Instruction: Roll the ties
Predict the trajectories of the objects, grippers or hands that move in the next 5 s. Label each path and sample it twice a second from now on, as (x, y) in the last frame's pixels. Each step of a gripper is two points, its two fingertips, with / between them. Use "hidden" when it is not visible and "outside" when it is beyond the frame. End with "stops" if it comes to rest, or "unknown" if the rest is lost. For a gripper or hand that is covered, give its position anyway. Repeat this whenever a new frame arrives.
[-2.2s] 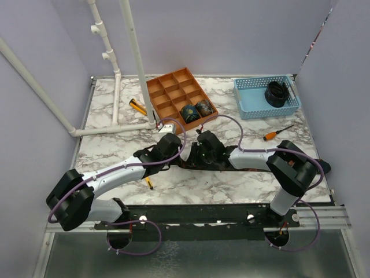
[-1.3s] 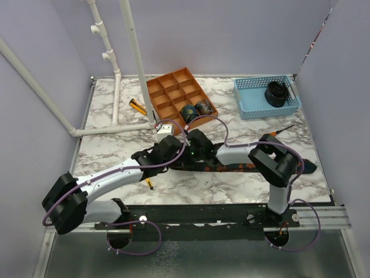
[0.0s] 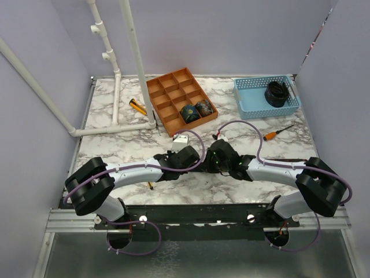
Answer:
dark tie with orange flowers: (247, 166) (247, 166) (246, 166) (244, 167) (244, 167) (244, 167) (244, 167) (244, 167) (240, 166) (235, 166) (233, 166)
robot's left gripper: (179, 165)/(181, 165) (177, 164)/(184, 164) (169, 154)/(181, 153) (148, 159)/(160, 154) (153, 160)/(165, 155) (160, 163)/(172, 159) (166, 167)/(174, 164) (171, 166)/(173, 165) (169, 164)/(169, 164) (159, 159)/(159, 159) (158, 160)/(158, 160)
robot's right gripper: (201, 167)/(201, 167) (200, 168)/(201, 168) (185, 166)/(193, 166) (174, 163)/(181, 164) (178, 166)/(180, 167) (180, 166)/(180, 166) (180, 166)/(180, 166) (180, 166)/(180, 166) (180, 166)/(186, 166) (184, 162)/(186, 162) (168, 157)/(169, 157)

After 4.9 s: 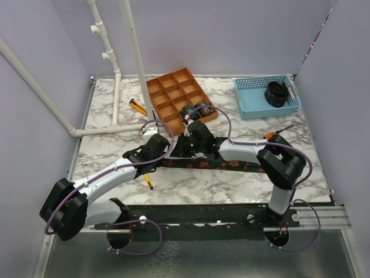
robot's left gripper: (158, 159)/(158, 159) (158, 161)/(158, 161) (167, 162)/(167, 162) (168, 163)/(168, 163) (175, 165)/(175, 165) (178, 166)/(186, 167) (178, 162)/(191, 163) (155, 155)/(171, 150) (159, 163)/(172, 158) (165, 166)/(177, 161) (172, 167)/(181, 164)
robot's right gripper: (171, 156)/(171, 156) (165, 164)/(165, 164) (163, 165)/(164, 165) (170, 161)/(174, 161) (200, 164)/(206, 165) (204, 165)/(210, 166) (200, 166)/(209, 167) (184, 160)/(193, 160) (180, 164)/(186, 164) (184, 167)/(188, 167) (186, 167)/(189, 167)

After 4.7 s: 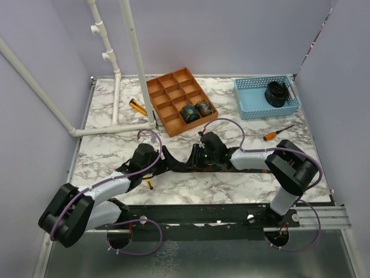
dark tie with orange flowers: (235, 166) (235, 166) (235, 166) (226, 164) (226, 164) (226, 164) (226, 164) (225, 164) stops
robot's left gripper: (168, 167)/(179, 162) (175, 168)/(181, 166) (179, 167)/(179, 167) (166, 161)/(167, 161) (163, 161)/(163, 161) (168, 160)/(169, 160) (172, 162)/(179, 164) (173, 158)/(188, 160) (146, 153)/(163, 147) (152, 155)/(167, 149) (157, 156)/(171, 151)
robot's right gripper: (186, 167)/(189, 167) (187, 167)/(189, 167) (187, 167)/(191, 168) (196, 165)/(203, 165) (205, 173)/(212, 173) (210, 177)/(217, 177) (213, 180)/(220, 180) (210, 176)/(220, 176) (183, 159)/(193, 159) (176, 158)/(185, 159) (181, 162)/(188, 162)

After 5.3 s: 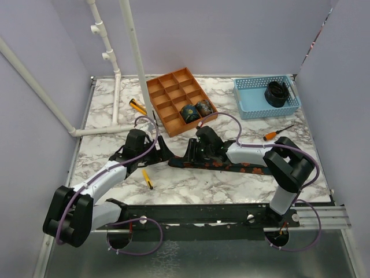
dark tie with orange flowers: (224, 164) (224, 164) (224, 164) (223, 164) (215, 162) (212, 162) stops
robot's left gripper: (161, 158)/(174, 155) (164, 162)/(175, 161) (174, 163)/(181, 163) (178, 161)/(179, 161) (169, 158)/(171, 158) (160, 157)/(162, 157) (165, 158)/(167, 158) (169, 159)/(177, 163) (168, 154)/(186, 161) (153, 141)/(174, 140) (152, 139)/(166, 135)
robot's right gripper: (183, 161)/(190, 162) (185, 162)/(190, 162) (185, 162)/(190, 162) (184, 161)/(191, 162) (198, 163)/(207, 164) (209, 172)/(218, 173) (215, 176)/(224, 177) (217, 177)/(226, 178) (217, 176)/(227, 177) (208, 166)/(217, 164) (182, 153)/(191, 153)

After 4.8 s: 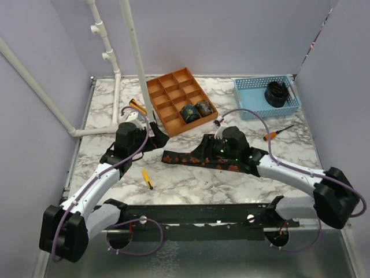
dark tie with orange flowers: (210, 161) (210, 161) (210, 161) (210, 161) (210, 161) (211, 161) (210, 161) (210, 160) (210, 160) (204, 159) (198, 158)
robot's left gripper: (153, 140)/(169, 137) (150, 135)/(164, 132) (149, 142)/(164, 138) (150, 144)/(165, 140) (154, 149)/(168, 145) (155, 153)/(169, 148) (160, 155)/(173, 152) (164, 154)/(174, 153) (171, 155)/(174, 155) (172, 153)/(173, 153) (160, 154)/(161, 154)
robot's right gripper: (190, 155)/(198, 154) (174, 152)/(184, 152) (175, 159)/(185, 159) (176, 160)/(187, 159) (174, 156)/(183, 156) (182, 158)/(190, 158) (181, 157)/(189, 157) (181, 157)/(188, 157) (181, 157)/(188, 157) (194, 163)/(203, 163) (212, 177)/(222, 177)

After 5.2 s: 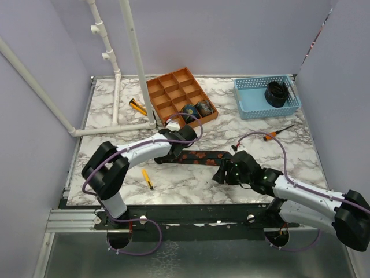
dark tie with orange flowers: (195, 158) (198, 157) (200, 157) stops
robot's left gripper: (158, 155)/(159, 155) (164, 155)/(168, 156) (167, 152)/(185, 156) (145, 140)/(164, 134) (143, 144)/(159, 138) (146, 145)/(161, 139) (153, 148)/(168, 144) (164, 156)/(177, 154) (170, 157)/(180, 156) (167, 154)/(179, 152) (151, 144)/(165, 139)
robot's right gripper: (214, 178)/(223, 178) (216, 180)/(225, 180) (216, 180)/(227, 181) (199, 165)/(210, 165) (175, 151)/(186, 151) (175, 153)/(185, 153) (182, 156)/(190, 156) (183, 156)/(190, 156) (183, 157)/(191, 156) (194, 163)/(199, 162) (184, 178)/(187, 177)

